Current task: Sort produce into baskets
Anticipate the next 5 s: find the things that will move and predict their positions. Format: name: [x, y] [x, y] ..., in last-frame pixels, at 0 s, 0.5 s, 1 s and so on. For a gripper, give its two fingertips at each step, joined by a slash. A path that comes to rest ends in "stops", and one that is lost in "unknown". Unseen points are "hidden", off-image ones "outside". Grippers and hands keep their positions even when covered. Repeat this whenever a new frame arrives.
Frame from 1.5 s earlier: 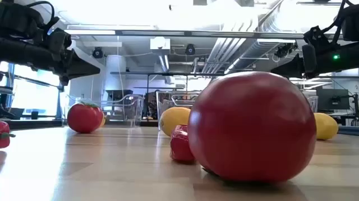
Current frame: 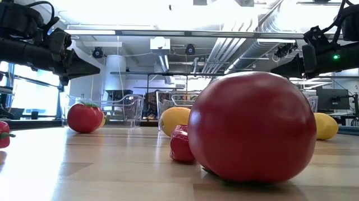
robot's left gripper: [100, 71]/[100, 71] [100, 69]/[100, 69] [100, 64]/[100, 64] [100, 47]/[100, 47] [104, 41]/[104, 41] [119, 52]/[119, 52] [141, 48]/[141, 48] [153, 49]/[152, 46] [175, 81]/[176, 75] [176, 112]/[183, 114] [175, 116]/[181, 117]

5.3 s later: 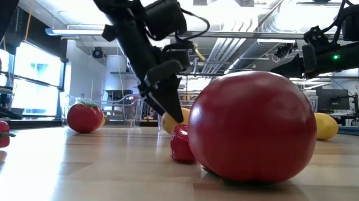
yellow lemon: [179, 122] [173, 117] [134, 70] [118, 69] [121, 87] [121, 100] [114, 111] [111, 117] stops
robot's left gripper: [173, 123]/[182, 123] [170, 119]/[171, 121] [133, 55]/[139, 52] [107, 73]/[115, 73] [119, 89]/[126, 90] [114, 101]/[121, 102] [108, 111]/[115, 114] [105, 109]/[113, 113] [127, 81]/[130, 81] [107, 60]/[103, 57] [60, 76]/[47, 70]

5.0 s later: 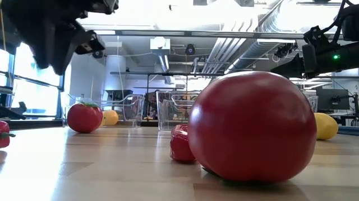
small red pepper: [2, 135] [2, 135] [2, 135] [2, 135] [2, 134] [99, 116] [183, 92] [212, 44] hidden hidden hidden
robot's left gripper: [60, 76]/[47, 70] [31, 114]/outside [23, 131]/outside [9, 132]/outside [4, 146]/outside [63, 129]/[54, 130] [204, 83]/[203, 81] [217, 41]/[217, 40] [235, 67]/[236, 66] [241, 78]/[242, 77] [242, 94]/[244, 94]

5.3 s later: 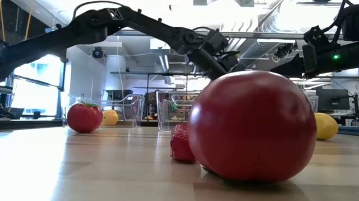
robot's left gripper: [242, 98]/[244, 97] [244, 97]/[247, 96] [242, 98]/[249, 95] [253, 82]/[253, 82] [267, 70]/[267, 70] [260, 55]/[260, 55] [222, 42]/[222, 42] [173, 42]/[173, 42] [158, 39]/[158, 39] [158, 43]/[158, 43] [158, 46]/[158, 46]
robot's right gripper: [271, 72]/[271, 72] [271, 72]/[271, 72] [271, 72]/[271, 72] [271, 72]/[271, 72] [271, 72]/[271, 72] [271, 72]/[271, 72] [271, 72]/[271, 72] [270, 65]/[270, 65] [271, 49]/[271, 49] [301, 53]/[295, 62] outside

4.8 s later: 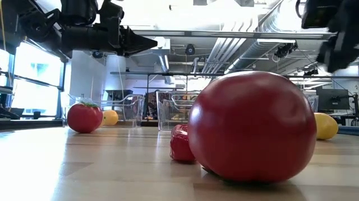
red tomato: hidden hidden hidden hidden hidden hidden hidden [194, 91] [191, 109] [192, 113] hidden
robot's left gripper: [158, 44]/[158, 44] [158, 46]/[158, 46] [158, 49]/[158, 49] [158, 50]/[158, 50] [157, 53]/[157, 53] [157, 54]/[157, 54] [155, 58]/[155, 58] [153, 64]/[153, 64] [152, 70]/[152, 70] stops
robot's right gripper: [348, 54]/[336, 72] outside outside outside outside outside [223, 69]/[227, 74] [187, 91]/[190, 92] [190, 109]/[192, 109] [188, 109]/[191, 109] [192, 109]/[195, 107]

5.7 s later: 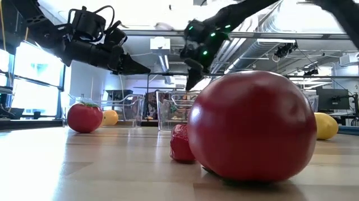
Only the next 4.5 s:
robot's right gripper: [187, 89]/[187, 89] [214, 80]/[214, 80] [222, 92]/[222, 92] [200, 110]/[205, 112] [197, 124]/[208, 125] [202, 134]/[207, 134] [213, 74]/[214, 74] [249, 94]/[251, 93] [256, 116]/[258, 116] [256, 118]/[261, 117]

